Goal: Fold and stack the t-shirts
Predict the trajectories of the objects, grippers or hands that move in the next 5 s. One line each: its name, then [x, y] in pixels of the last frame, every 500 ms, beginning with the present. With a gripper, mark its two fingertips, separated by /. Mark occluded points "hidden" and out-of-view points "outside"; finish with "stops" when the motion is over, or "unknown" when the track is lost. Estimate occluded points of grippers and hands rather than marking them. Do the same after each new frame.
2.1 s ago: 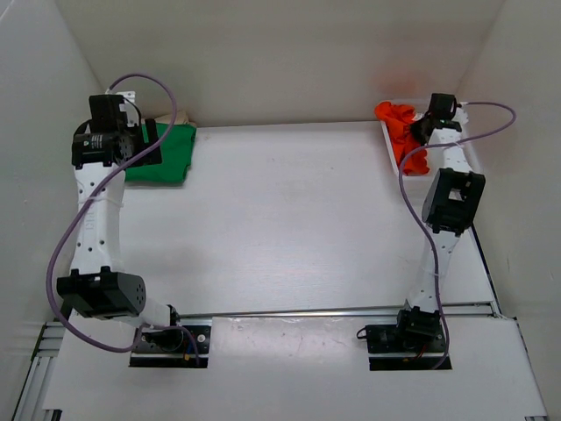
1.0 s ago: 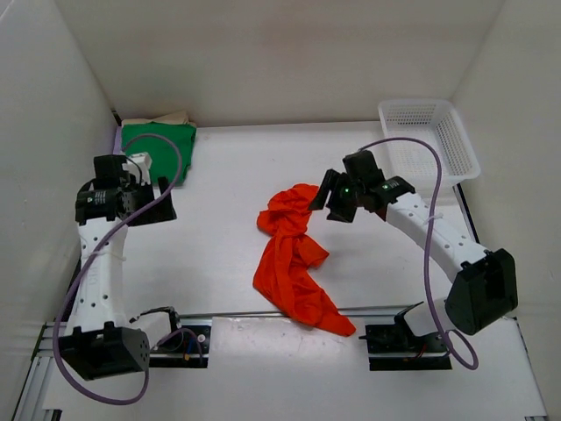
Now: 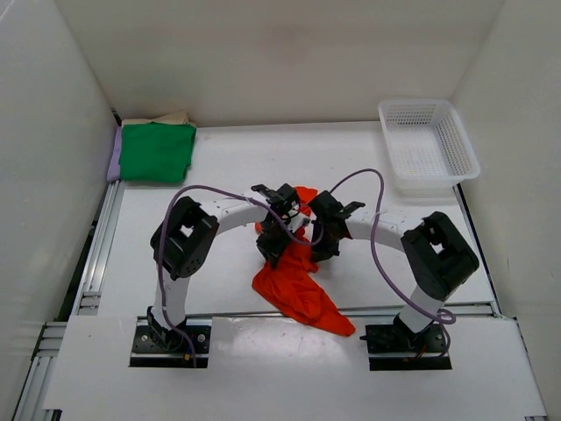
orange t-shirt: [295, 263] [275, 244] [268, 236] [266, 232] [268, 232] [279, 213] [303, 171] [307, 176] [280, 251] [280, 251] [282, 243]
robot's left gripper: [272, 264]/[274, 266] [224, 202]/[231, 205] [202, 220]/[230, 230] [227, 259]/[228, 260] [206, 251]/[227, 266] [196, 275]/[204, 280] [211, 175]/[213, 175] [192, 175]/[193, 175] [167, 291]/[193, 291] [144, 271]/[175, 269] [203, 236]/[227, 245]
robot's right gripper: [313, 259]/[313, 259] [332, 251]/[332, 251] [328, 249]/[328, 249] [333, 244]/[333, 244] [346, 242]/[346, 242] [348, 247]/[348, 247] [363, 137]/[363, 137] [372, 190]/[372, 190] [360, 284]/[375, 299] [369, 273]/[380, 281] [337, 229]/[340, 230]

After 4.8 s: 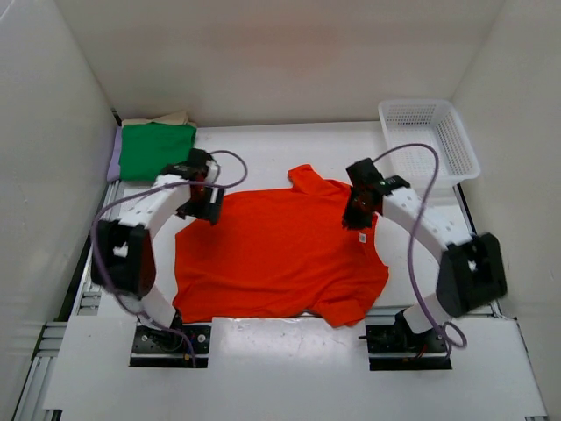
orange t-shirt: [280, 251] [286, 227] [288, 201] [288, 189] [288, 189] [287, 172] [278, 146] [267, 182] [267, 202] [271, 127] [278, 135]
robot's left gripper: [185, 219]/[212, 225] [216, 201]/[239, 211] [193, 176]/[220, 183] [172, 227]/[199, 226] [183, 224]/[194, 224] [186, 225]/[188, 225] [154, 108]/[156, 108] [170, 219]/[172, 219] [171, 206]/[173, 206] [177, 72]/[178, 72] [177, 121]/[179, 121]
robot's right gripper: [344, 226]/[348, 227] [333, 203]/[337, 204] [343, 188]/[358, 195] [347, 255]/[362, 263] [343, 256]/[355, 262] [349, 256]/[349, 256] [392, 85]/[392, 85] [371, 226]/[371, 226] [366, 235]/[366, 235] [392, 63]/[392, 63] [385, 128]/[385, 128]

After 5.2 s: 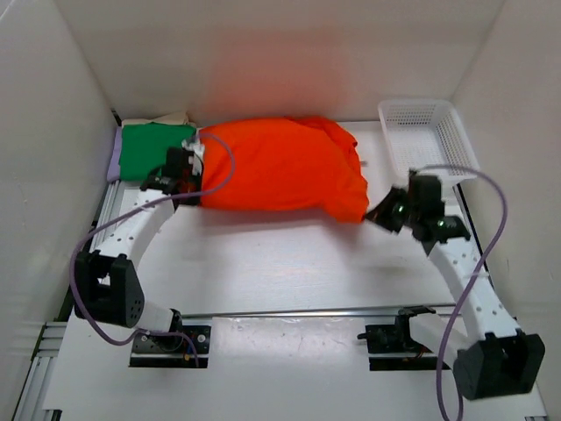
orange t-shirt: [283, 167] [279, 235] [276, 231] [274, 225] [272, 220] stops
robot's left gripper: [191, 199]/[193, 199] [176, 277]/[177, 277] [166, 270]/[169, 271] [169, 256]/[171, 256] [168, 243]/[172, 244] [140, 221]/[159, 218] [150, 265]/[175, 261] [162, 264]/[175, 261] [167, 261]/[174, 260] [166, 257]/[177, 253] [166, 265]/[168, 265]
robot's right gripper: [365, 214]/[365, 214] [361, 288]/[361, 288] [362, 280]/[362, 280] [359, 253]/[359, 253] [359, 237]/[359, 237] [355, 221]/[355, 221] [351, 211]/[366, 215] [351, 265]/[364, 268] [356, 259]/[356, 259] [356, 253]/[356, 253] [360, 250]/[360, 250]

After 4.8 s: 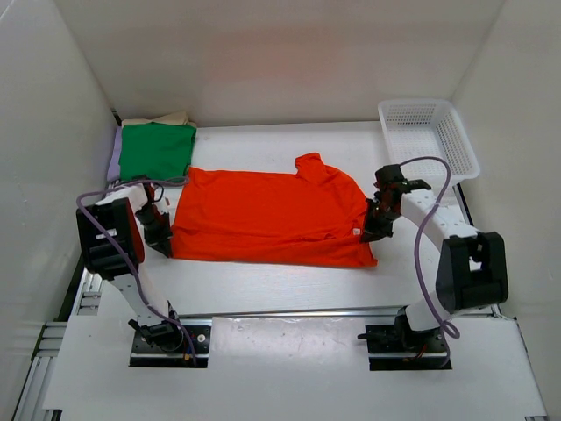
orange t-shirt: [273, 217] [267, 223] stops
robot's left gripper: [169, 257]/[171, 256] [147, 279]/[167, 276] [147, 195]/[174, 199] [297, 217]/[312, 234] [307, 240]/[319, 254] [312, 244]/[315, 248] [315, 244]/[323, 255] [316, 242]/[326, 253] [313, 251]/[319, 258] [309, 239]/[315, 246] [306, 235]/[307, 236]
robot's right gripper: [362, 241]/[362, 241] [357, 255]/[363, 257] [355, 245]/[374, 252] [368, 262]/[373, 266] [365, 264]/[370, 268] [366, 268]/[366, 268] stops

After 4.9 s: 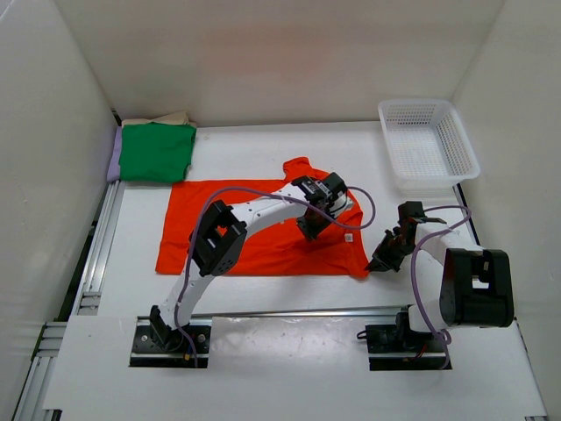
orange t-shirt: [265, 226] [264, 226] [264, 226] [265, 226] [268, 226] [270, 226] [270, 226] [268, 236] [264, 254] stops
robot's left gripper: [309, 238]/[310, 239] [288, 218]/[292, 221] [271, 212]/[291, 228] [170, 249]/[198, 257] [140, 270]/[170, 274] [139, 273]/[169, 273] [142, 262]/[172, 255] [166, 263]/[168, 263] [145, 299]/[164, 295] [99, 237]/[134, 231] [136, 213]/[167, 211]
robot's right gripper: [368, 269]/[368, 269] [368, 270]/[368, 270] [372, 262]/[378, 267] [350, 266]/[363, 270] [366, 265]/[366, 265] [364, 271]/[379, 280] [362, 269]/[383, 282] [367, 278]/[367, 278] [364, 305]/[366, 308] [376, 251]/[389, 262] [344, 192]/[358, 198]

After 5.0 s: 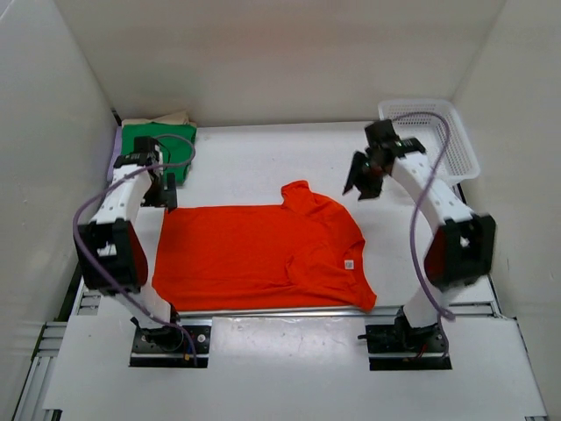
orange t-shirt: [264, 254] [264, 254] [264, 254] [264, 256] [263, 266] [263, 272] [263, 273] [263, 273] [263, 273] [262, 263] [263, 266]
robot's left gripper: [136, 213]/[167, 211] [146, 217]/[174, 213] [159, 219]/[179, 215] [172, 221]/[173, 220] [161, 231]/[163, 230] [158, 253]/[172, 250] [152, 247]/[172, 241] [158, 241]/[169, 238] [165, 241]/[167, 240] [165, 215]/[167, 214] [164, 230]/[166, 230]
robot's right gripper: [344, 192]/[358, 197] [321, 190]/[334, 193] [313, 200]/[319, 201] [325, 209]/[325, 209] [340, 237]/[340, 237] [339, 252]/[339, 252] [340, 257]/[340, 257] [340, 256]/[340, 256] [341, 255]/[341, 255] [337, 199]/[337, 199] [350, 237]/[350, 237]

